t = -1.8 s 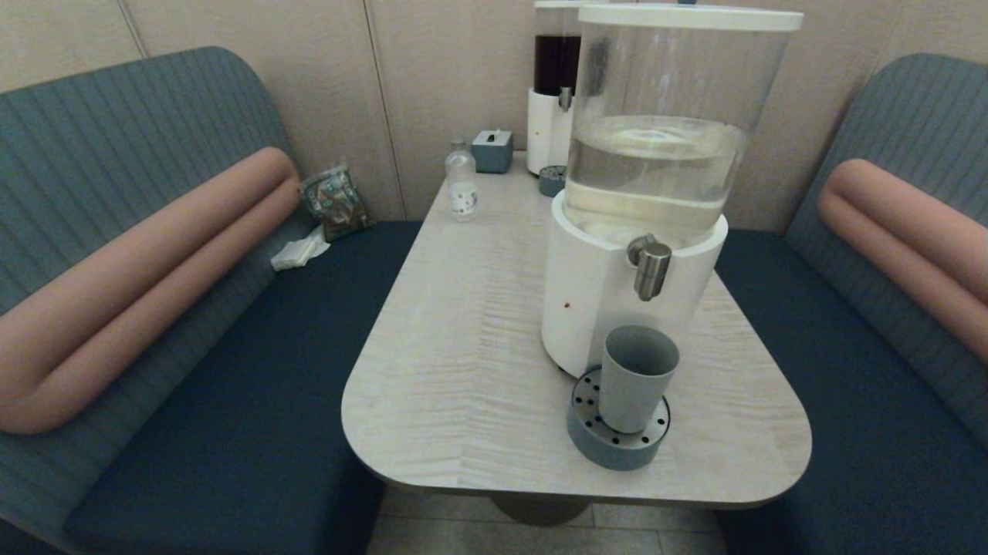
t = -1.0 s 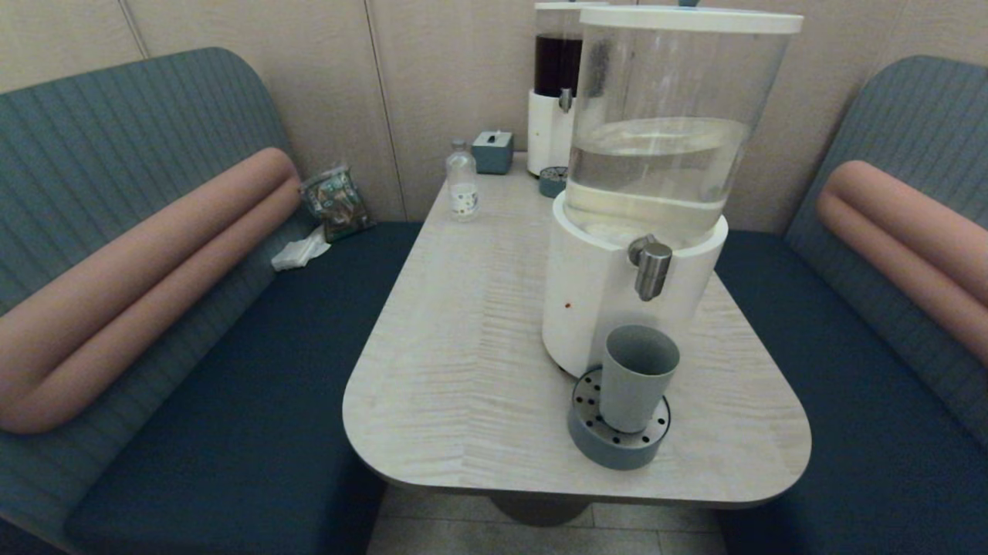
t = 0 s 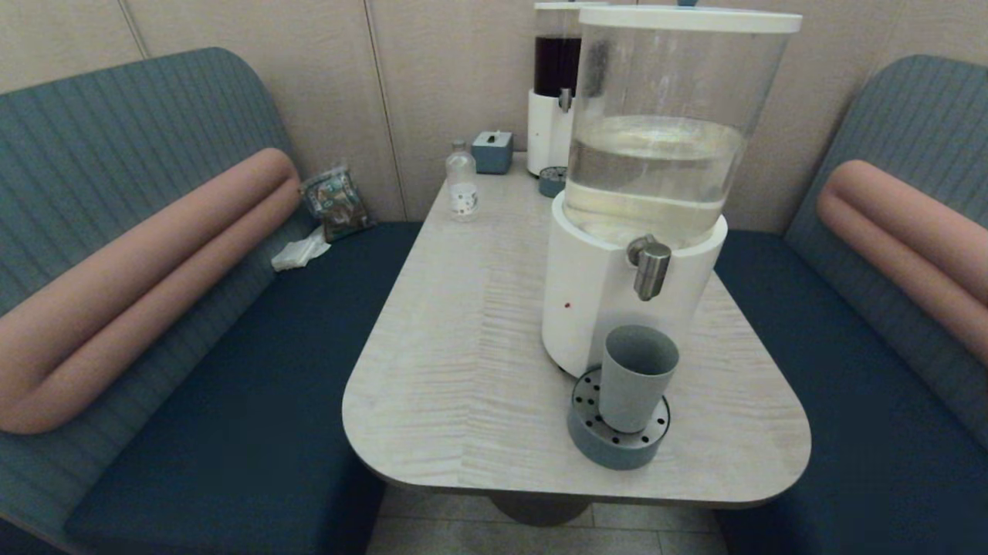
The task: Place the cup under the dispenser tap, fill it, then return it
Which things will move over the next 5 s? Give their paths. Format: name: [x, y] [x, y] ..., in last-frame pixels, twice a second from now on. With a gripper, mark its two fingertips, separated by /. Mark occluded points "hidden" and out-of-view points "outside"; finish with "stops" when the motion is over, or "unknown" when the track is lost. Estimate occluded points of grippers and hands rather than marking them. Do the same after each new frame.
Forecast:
black robot gripper: outside outside outside [133, 159]/[123, 222] [247, 203]/[248, 273] [418, 269]/[435, 349] [553, 321]/[584, 407] [591, 334]/[626, 415] [621, 344]/[662, 421] [635, 353]/[675, 416] [638, 359]/[674, 403]

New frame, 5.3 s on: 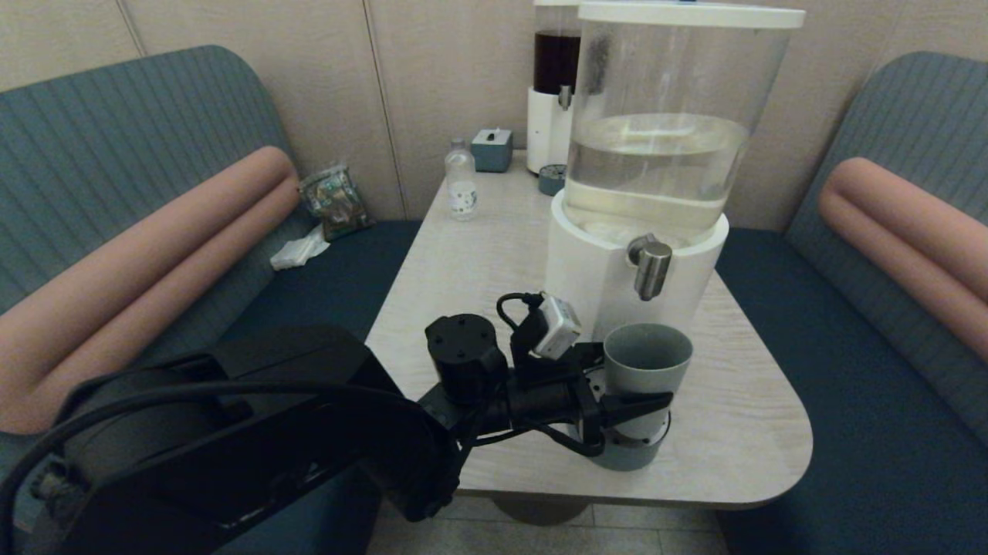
gray cup: [644, 381] [608, 379] [512, 327] [427, 270] [425, 284] [428, 293] stops
black robot gripper: [636, 355]/[675, 398] [597, 353]/[636, 397] [505, 306]/[540, 334] [419, 256]/[453, 269] [414, 270]/[448, 279] [413, 282]/[450, 291] [409, 289]/[451, 300] [401, 296]/[445, 310] [373, 298]/[412, 314] [320, 274]/[350, 291] [57, 231]/[32, 421]

